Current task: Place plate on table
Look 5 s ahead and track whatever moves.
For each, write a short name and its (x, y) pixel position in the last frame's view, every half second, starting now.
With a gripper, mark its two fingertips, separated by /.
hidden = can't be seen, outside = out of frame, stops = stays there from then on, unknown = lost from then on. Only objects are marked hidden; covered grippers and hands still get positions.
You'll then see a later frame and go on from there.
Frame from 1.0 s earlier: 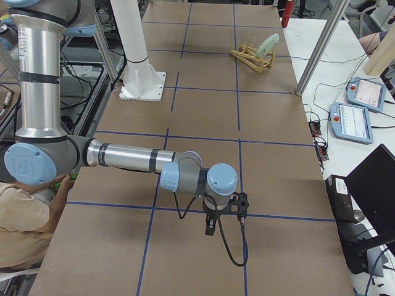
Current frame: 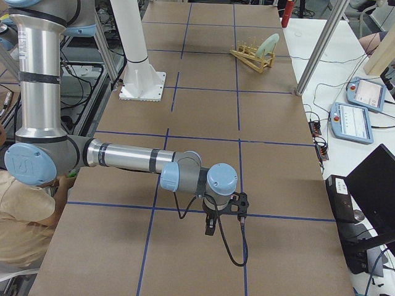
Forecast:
pale green plate: (267, 46) (267, 46) (267, 46) (267, 46) (267, 46) (267, 46) (265, 40) (262, 30) (249, 32) (230, 48) (212, 63)
right gripper: outside outside outside (262, 22)/(271, 17) (268, 33)/(278, 27) (272, 35)/(278, 32) (273, 31)/(276, 30) (268, 21)/(271, 19) (256, 26)/(258, 24) (238, 47)/(240, 45) (220, 68)/(221, 67)

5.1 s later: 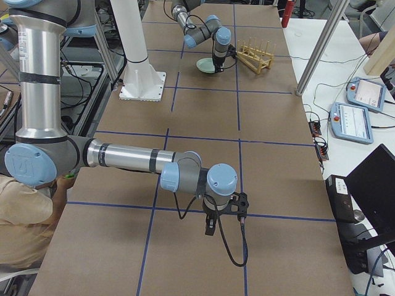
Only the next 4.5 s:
right gripper: (217, 72)/(218, 70) (223, 68)/(226, 65) (238, 42)/(241, 39) outside outside outside outside outside outside outside

